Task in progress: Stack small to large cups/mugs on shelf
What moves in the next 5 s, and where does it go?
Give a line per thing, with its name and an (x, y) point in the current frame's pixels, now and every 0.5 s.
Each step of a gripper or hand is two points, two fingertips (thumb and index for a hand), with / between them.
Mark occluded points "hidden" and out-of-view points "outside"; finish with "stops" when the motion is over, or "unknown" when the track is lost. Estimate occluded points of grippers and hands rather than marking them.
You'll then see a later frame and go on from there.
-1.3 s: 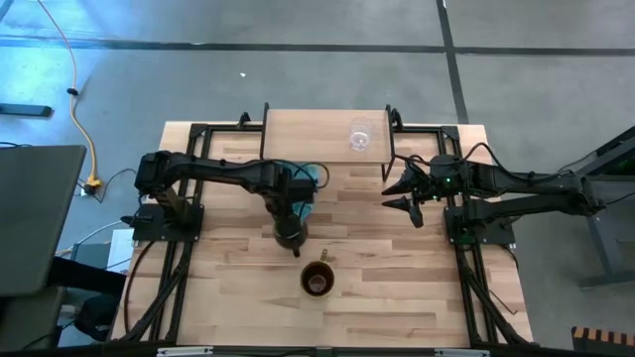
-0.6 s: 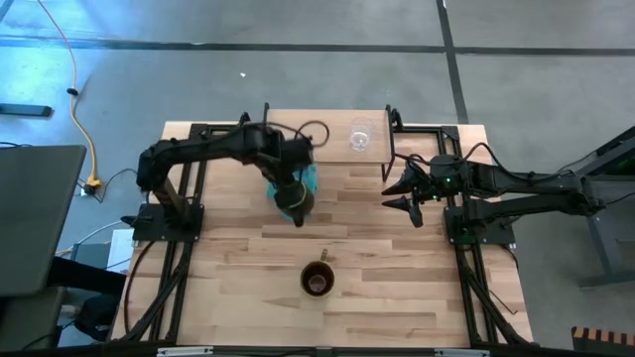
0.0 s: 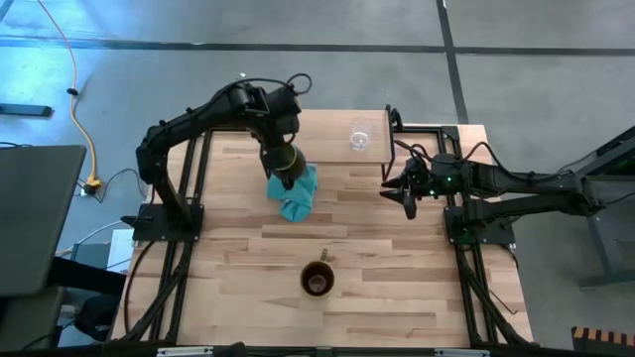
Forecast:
dark mug with green interior: (288, 165) (296, 155) (305, 145) (314, 135) (317, 133) stops
human hand: outside outside outside (234, 354)/(243, 337) (240, 353)/(249, 333) (242, 352)/(251, 332) stops
robot's left gripper: (281, 143)/(281, 143) (286, 129)/(286, 129) (303, 113)/(303, 113) (306, 114)/(306, 114) (311, 112)/(311, 112) (311, 113)/(311, 113) (311, 116)/(311, 116) stops
robot's right gripper: (379, 194)/(381, 186) (379, 192)/(381, 185) (377, 194)/(379, 187) (370, 201)/(372, 194) stops

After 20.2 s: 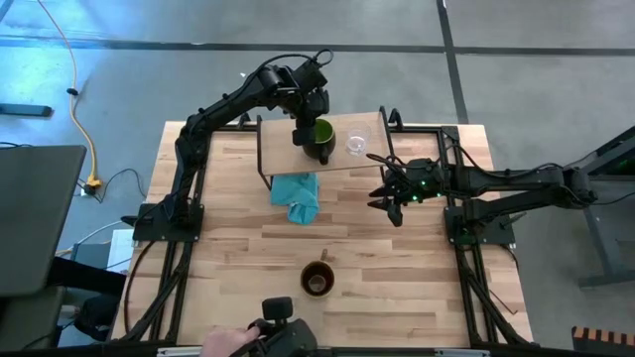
robot's left gripper: (315, 117)/(315, 121) (314, 111)/(315, 116) (296, 106)/(297, 111) (281, 129)/(283, 133) (304, 178)/(305, 183) (301, 211)/(302, 216) (282, 233)/(283, 238) (278, 251)/(280, 255) (289, 285)/(293, 287) (295, 292)/(299, 293) (297, 287)/(301, 288)
robot's right gripper: (367, 204)/(368, 196) (367, 204)/(368, 196) (367, 207)/(368, 200) (366, 205)/(366, 197) (381, 193)/(381, 184) (403, 187)/(402, 179) (409, 200)/(406, 192) (411, 212)/(408, 204) (407, 213)/(404, 205) stops

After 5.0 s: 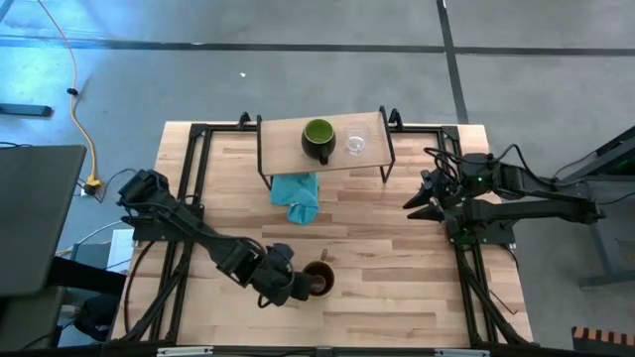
brown mug: (317, 277) (317, 277) (317, 277) (318, 277) (321, 278) (319, 282) (312, 282) (303, 270) (294, 257) stops
robot's left gripper: (297, 287)/(301, 288) (299, 282)/(303, 283) (297, 278)/(304, 280) (299, 277)/(310, 281) (302, 283)/(311, 286) (305, 280)/(308, 282) (302, 271)/(304, 272) (300, 253)/(300, 255) (295, 240)/(294, 243) (295, 240)/(294, 242) (303, 239)/(301, 242)
robot's right gripper: (407, 217)/(403, 209) (407, 217)/(403, 209) (407, 217)/(403, 209) (407, 217)/(403, 209) (407, 217)/(403, 209) (407, 217)/(403, 209) (407, 217)/(403, 209) (406, 215)/(403, 207) (404, 211)/(402, 204) (401, 203)/(399, 195) (395, 204)/(394, 196)

